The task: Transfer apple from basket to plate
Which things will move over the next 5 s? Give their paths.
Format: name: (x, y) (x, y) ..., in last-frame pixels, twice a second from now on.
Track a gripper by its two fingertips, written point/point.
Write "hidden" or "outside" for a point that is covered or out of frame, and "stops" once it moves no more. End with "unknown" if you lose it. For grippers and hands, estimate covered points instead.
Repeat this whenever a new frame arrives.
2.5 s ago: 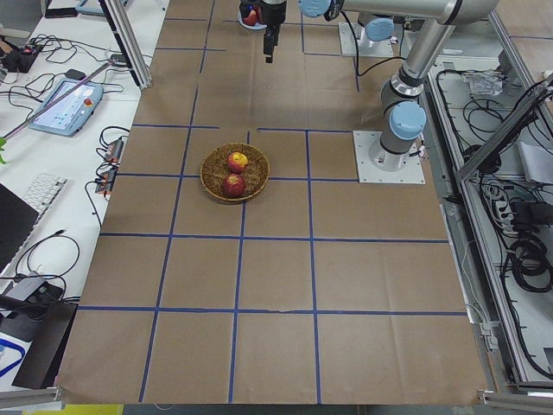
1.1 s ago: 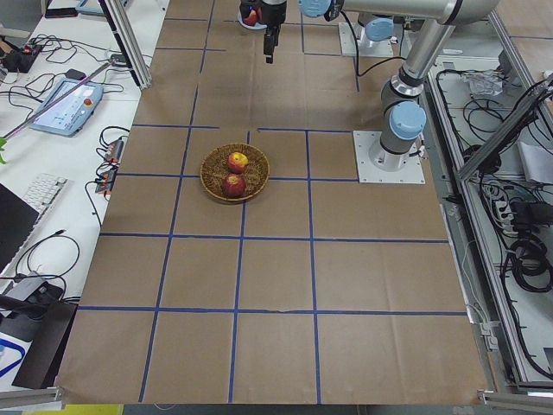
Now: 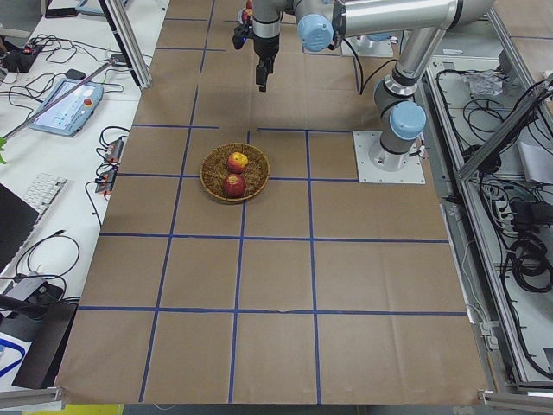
red-yellow apple: (238, 163) (238, 163) (238, 163) (238, 163) (238, 163) (237, 159) (234, 147) (234, 131) (240, 107) (245, 83) (247, 78)
robot's left gripper: (263, 90)/(270, 74) (248, 127)/(255, 110) (230, 152)/(238, 135) (227, 162)/(234, 144) (232, 173)/(238, 155) (235, 173)/(240, 156) (236, 167)/(239, 157) (231, 135)/(233, 125) (243, 102)/(243, 94) (247, 86)/(247, 79) (248, 84)/(249, 76)

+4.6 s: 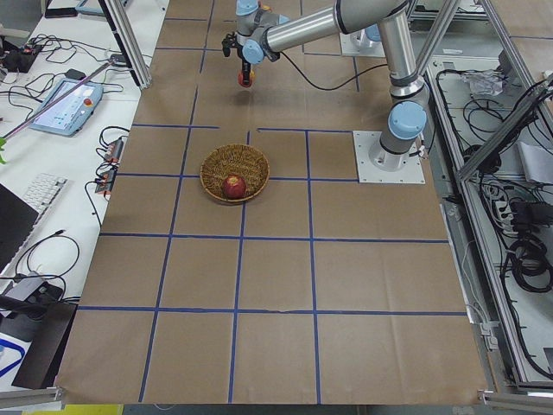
robot's left gripper: (247, 85)/(247, 77) (249, 84)/(249, 77) (250, 84)/(250, 74) (252, 69)/(253, 56) (263, 58)/(266, 43) (273, 59)/(276, 43) (278, 60)/(280, 43) (274, 62)/(277, 46) (270, 64)/(272, 47) (264, 66)/(266, 49) (257, 62)/(260, 45)
robot's right gripper: outside outside outside outside outside outside (247, 39)/(249, 26) (244, 69)/(247, 56) (244, 79)/(246, 66) (244, 83)/(246, 72) (242, 79)/(243, 72)

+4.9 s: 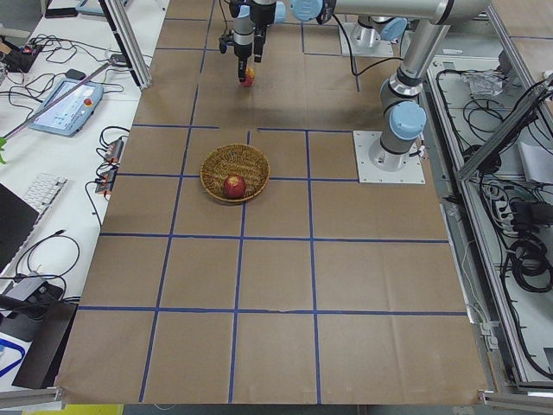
red-yellow apple: (247, 77) (242, 54) hidden hidden hidden hidden hidden hidden hidden hidden hidden
robot's right gripper: (243, 81)/(244, 74) (239, 61)/(240, 54) (241, 15)/(241, 8) outside outside (252, 1)/outside (253, 4)/outside (254, 4)/outside outside outside outside

